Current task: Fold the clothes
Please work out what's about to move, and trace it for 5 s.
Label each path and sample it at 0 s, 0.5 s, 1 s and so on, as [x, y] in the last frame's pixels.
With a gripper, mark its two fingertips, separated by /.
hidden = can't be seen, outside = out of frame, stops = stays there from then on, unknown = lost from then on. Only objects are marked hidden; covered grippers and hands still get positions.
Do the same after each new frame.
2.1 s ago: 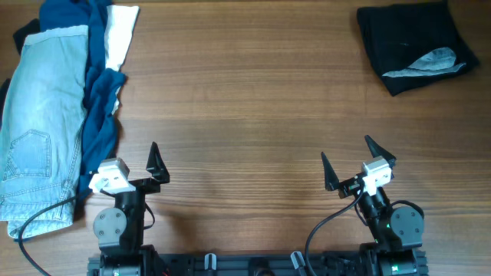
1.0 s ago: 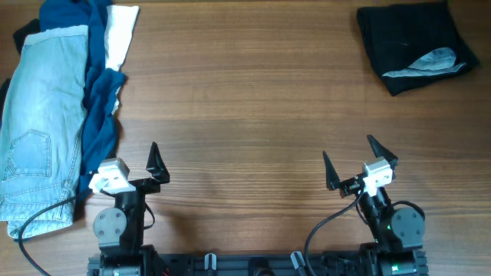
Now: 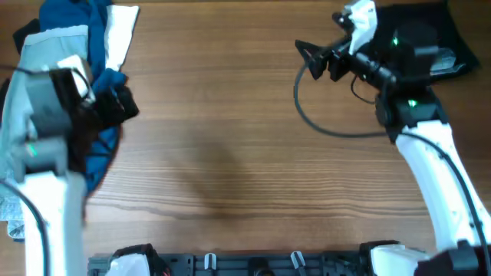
light blue denim shorts: [43, 132] [57, 126] [72, 121] [86, 115] [135, 108] [185, 101] [222, 95] [262, 87] [288, 82] [298, 79] [313, 76]
robot's left gripper: [85, 109]/[127, 92] [21, 135]/[53, 104] [63, 116]/[90, 104] [106, 88]/[106, 88] [214, 75]/[249, 74] [78, 80]/[111, 58] [112, 80]/[146, 63] [124, 79]/[158, 64] [104, 81]/[136, 63] [108, 84]/[140, 66] [215, 121]/[247, 117]
robot's right gripper: [297, 43]/[330, 17] [293, 47]/[324, 30] [291, 53]/[316, 41] [294, 49]/[314, 42] [341, 45]/[366, 45] [224, 122]/[247, 106] [231, 111]/[252, 99] [286, 83]/[309, 78] [227, 147]/[250, 129] [270, 102]/[271, 102] [371, 64]/[372, 64]

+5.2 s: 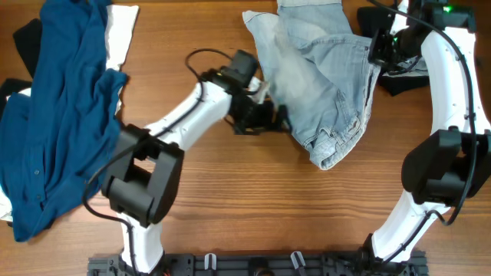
light blue denim shorts: [319, 75] [319, 75] [317, 64] [306, 57] [290, 52] [281, 41] [295, 59] [314, 110] [312, 115] [296, 122] [241, 134]
robot's left gripper: [267, 131]/[296, 130] [316, 142]/[338, 170] [325, 154]/[326, 157] [216, 20]/[218, 21] [196, 35]/[198, 35] outside [199, 57]/[200, 57] [161, 106]/[183, 104] [216, 82]/[234, 82] [186, 111]/[186, 111] [136, 165]/[169, 153]
robot's right gripper: [371, 59]/[372, 59] [370, 58]/[371, 58] [370, 56]/[371, 57] [371, 13]/[372, 13] [419, 27]/[420, 27] outside [337, 26]/[338, 27] [359, 98]/[395, 113] [345, 70]/[381, 79] [347, 60]/[376, 66] [281, 89]/[311, 89]

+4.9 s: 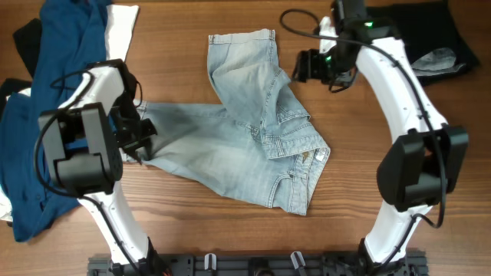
light blue denim shorts: [242, 134] [239, 134] [242, 132] [246, 129] [247, 129] [243, 132] [236, 136] [233, 137] [243, 123] [250, 112] [246, 111]
robot's left gripper: [142, 165]/[153, 160] [108, 92]/[142, 77] [89, 95]/[122, 77] [111, 87]/[144, 72] [192, 39]/[224, 36] [223, 54]/[223, 54] [138, 113]/[172, 102] [117, 61]/[155, 45] [117, 56]/[155, 40] [164, 49]/[196, 46] [188, 54]/[189, 54]
robot's right gripper: [290, 80]/[319, 82] [271, 116]/[296, 113] [275, 137]/[277, 137] [346, 78]/[369, 84] [343, 88]/[378, 98] [343, 85]/[378, 95] [334, 84]/[368, 93] [314, 93]/[332, 97] [323, 43]/[324, 43] [310, 60]/[342, 65] [310, 65]/[342, 70]

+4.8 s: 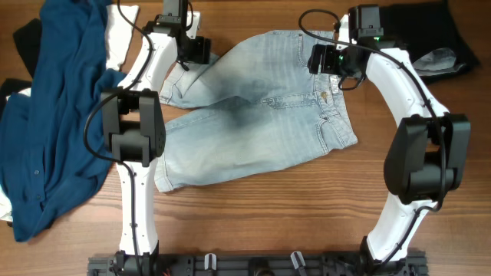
light blue denim shorts: [250, 112] [241, 109] [239, 109] [239, 109] [266, 104] [276, 103] [276, 103] [276, 103] [276, 103] [252, 98] [240, 95]
robot's left gripper: [188, 52]/[211, 54] [156, 35]/[157, 35] [123, 52]/[157, 35] [118, 51]/[155, 33] [126, 50]/[163, 33] [166, 87]/[198, 73] [191, 85]/[223, 92] [169, 99]/[203, 99] [190, 130]/[194, 129] [138, 111]/[168, 105] [145, 158]/[168, 132]
robot's right gripper: [310, 64]/[342, 69] [309, 59]/[342, 64] [303, 70]/[328, 72] [305, 85]/[320, 86] [346, 79]/[346, 79] [330, 79]/[359, 94] [326, 82]/[356, 95] [326, 81]/[356, 93] [326, 81]/[356, 93] [328, 87]/[359, 100] [344, 116]/[377, 137]

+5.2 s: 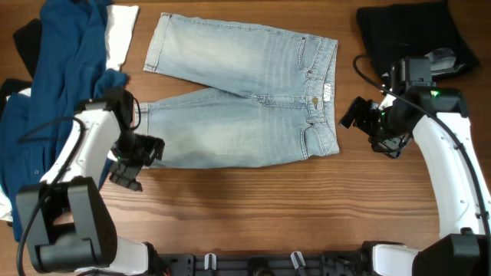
light blue denim shorts: [240, 95] [243, 98] [247, 102] [252, 106] [261, 106] [267, 95] [267, 93] [267, 93] [268, 92] [269, 92] [271, 87]
robot's left gripper: [142, 190]/[159, 163] [146, 165]/[146, 165] [147, 165]/[147, 165] [135, 165]/[135, 165] [149, 88]/[150, 88] [144, 73]/[162, 48] [189, 73]/[204, 69] [207, 93]/[208, 93] [205, 92]/[206, 92] [188, 85]/[188, 85] [183, 97]/[190, 94]
robot's right gripper: [341, 124]/[371, 144] [317, 137]/[344, 151] [321, 152]/[323, 154] [356, 144]/[357, 145] [365, 104]/[366, 104] [351, 63]/[375, 79] [331, 74]/[334, 74] [303, 82]/[303, 82] [300, 44]/[301, 44] [246, 88]/[246, 88] [249, 55]/[267, 51]

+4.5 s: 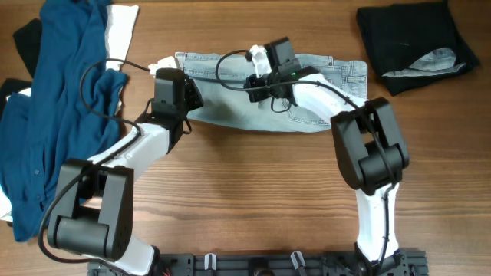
robot's left gripper: [188, 85]/[188, 85] [183, 97]/[190, 94] [143, 98]/[173, 84] [145, 104]/[175, 92] [174, 111]/[197, 107] [173, 88]/[187, 87] [182, 108]/[185, 108] [182, 106]/[185, 105] [182, 105]/[185, 104] [195, 109]/[198, 108] [170, 93]/[181, 90]
robot's right gripper: [246, 88]/[246, 88] [249, 55]/[267, 51] [238, 87]/[261, 75] [234, 130]/[256, 111] [313, 51]/[346, 53] [322, 57]/[344, 59] [345, 75]/[366, 81] [342, 93]/[369, 101] [354, 98]/[354, 98] [296, 62]/[297, 62] [367, 57]/[368, 57]

